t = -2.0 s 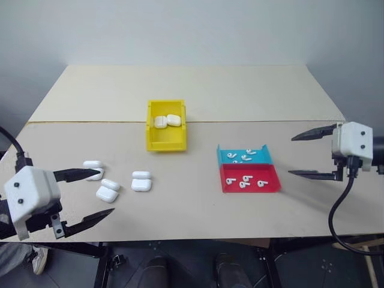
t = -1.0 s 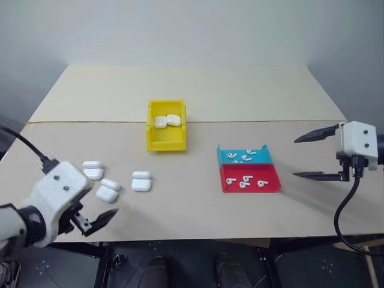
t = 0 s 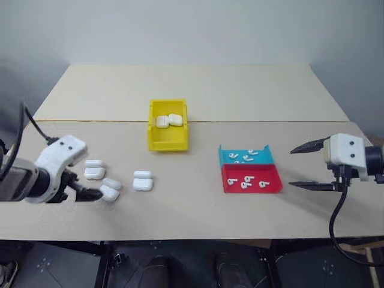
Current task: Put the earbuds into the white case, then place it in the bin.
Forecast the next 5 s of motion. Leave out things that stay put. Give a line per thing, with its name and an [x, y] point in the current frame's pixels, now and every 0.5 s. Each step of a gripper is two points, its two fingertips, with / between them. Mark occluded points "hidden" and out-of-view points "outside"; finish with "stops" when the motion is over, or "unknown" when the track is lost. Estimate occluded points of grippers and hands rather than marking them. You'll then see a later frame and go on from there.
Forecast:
white earbud charging case: [110, 190] [112, 188] [112, 188] [113, 186] [124, 177] [142, 164] [155, 165] [161, 182] [167, 198] [169, 201] [169, 201]
left gripper: [83, 175]/[103, 194] [101, 175]/[116, 190] [104, 185]/[122, 199] [104, 186]/[121, 196] [115, 178]/[132, 187] [135, 163]/[154, 175] [149, 162]/[170, 177] [155, 174]/[176, 195] [161, 186]/[182, 212] [162, 189]/[183, 216] [163, 189]/[184, 215]
right gripper: [290, 152]/[288, 183] [289, 161]/[286, 190] [289, 160]/[287, 190] [289, 160]/[286, 190] [288, 156]/[286, 186] [286, 148]/[286, 180] [278, 153]/[281, 181] [271, 163]/[273, 184] [264, 173]/[266, 187] [263, 177]/[264, 188] [264, 179]/[265, 188]

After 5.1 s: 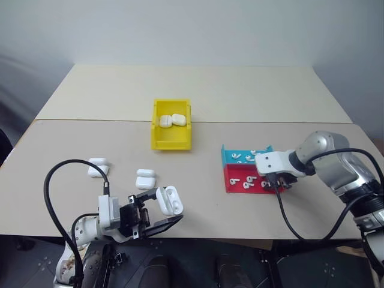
white earbud charging case: [169, 201] [177, 190] [185, 177] [192, 166] [195, 165] [196, 165] [197, 167] [198, 168] [198, 169] [195, 174] [182, 195]
white earbud: [266, 185] [261, 161] [255, 132] [243, 115] [214, 140] [204, 148] [201, 152] [201, 156] [205, 162] [199, 166] [186, 186]
left gripper: [163, 189]/[184, 215] [171, 179]/[190, 207] [180, 166]/[197, 197] [189, 155]/[203, 188] [192, 155]/[205, 187] [192, 156]/[205, 187] [193, 157]/[206, 189] [195, 157]/[208, 190] [195, 158]/[208, 190] [192, 163]/[204, 194] [180, 182]/[192, 212]
right gripper: [265, 179]/[265, 188] [259, 157]/[258, 165] [252, 126]/[250, 137] [240, 107]/[237, 121] [209, 132]/[209, 147] [200, 141]/[200, 156] [196, 145]/[197, 159] [196, 146]/[197, 163] [199, 143]/[200, 172] [209, 140]/[209, 166] [236, 134]/[236, 149]

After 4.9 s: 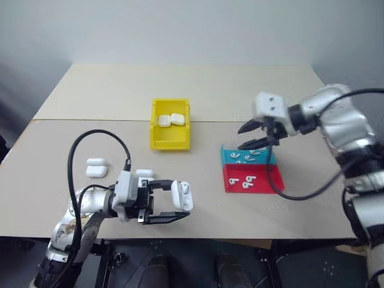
white earbud charging case: [182, 196] [185, 193] [185, 192] [186, 191] [187, 192] [187, 191] [187, 192] [188, 192] [194, 174] [210, 156] [222, 154]
white earbud: [185, 187] [187, 184] [187, 183] [188, 183] [188, 184] [188, 183] [189, 183] [189, 184] [196, 165] [213, 147] [225, 145]
white earbud: [235, 156] [234, 155] [233, 155] [232, 155] [232, 155] [232, 155] [232, 155] [232, 155] [245, 108] [270, 95] [249, 134]
left gripper: [179, 182]/[191, 213] [181, 181]/[194, 209] [182, 181]/[195, 209] [182, 181]/[196, 208] [182, 181]/[196, 208] [183, 180]/[196, 208] [184, 180]/[197, 208] [184, 181]/[197, 208] [189, 163]/[204, 191] [206, 144]/[220, 176] [217, 142]/[230, 174]
right gripper: [238, 132]/[238, 148] [230, 140]/[231, 154] [229, 145]/[231, 158] [230, 149]/[232, 159] [230, 150]/[232, 160] [230, 151]/[232, 159] [230, 152]/[232, 158] [230, 153]/[232, 158] [245, 104]/[243, 111] [272, 88]/[269, 97] [251, 126]/[249, 135]

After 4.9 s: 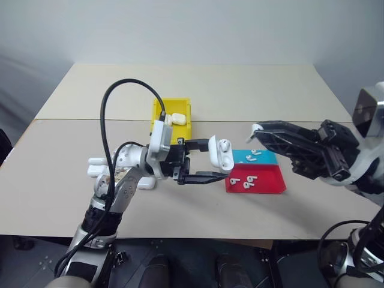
white earbud charging case: [221, 154] [224, 153] [223, 153] [224, 153] [223, 155] [221, 154] [220, 154] [220, 153] [230, 154] stops
white earbud: [224, 145] [226, 144] [226, 144] [226, 144] [225, 146] [223, 146] [223, 145] [223, 145] [232, 146] hidden hidden
white earbud: [254, 131] [230, 146] [232, 151] [232, 154] [229, 158] [227, 159] [226, 160] [225, 159] [234, 159] hidden hidden
left gripper: [217, 142]/[229, 175] [219, 142]/[231, 174] [219, 142]/[230, 174] [220, 142]/[231, 173] [218, 143]/[230, 174] [217, 143]/[229, 173] [216, 143]/[227, 172] [216, 142]/[227, 172] [227, 142]/[236, 170] stops
right gripper: [256, 124]/[254, 133] [232, 138]/[230, 146] [233, 144]/[231, 152] [233, 148]/[231, 155] [229, 152]/[226, 160] [228, 152]/[223, 165] [231, 155]/[227, 167] [239, 151]/[236, 162] [216, 133]/[217, 137] [205, 154]/[206, 157] [215, 150]/[216, 153]

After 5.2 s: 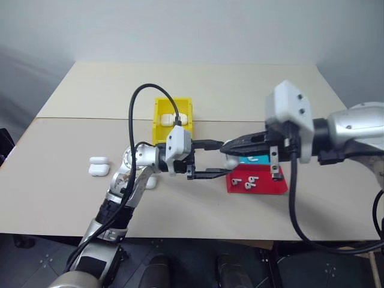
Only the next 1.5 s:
white earbud charging case: [230, 155] [196, 103] [172, 111] [172, 131]
left gripper: [227, 144]/[233, 171] [188, 99]/[203, 114] [166, 101]/[185, 108] [179, 82]/[206, 89]
right gripper: [220, 149]/[220, 151] [249, 124]/[249, 127] [245, 138]/[245, 140] [248, 143]/[248, 146]

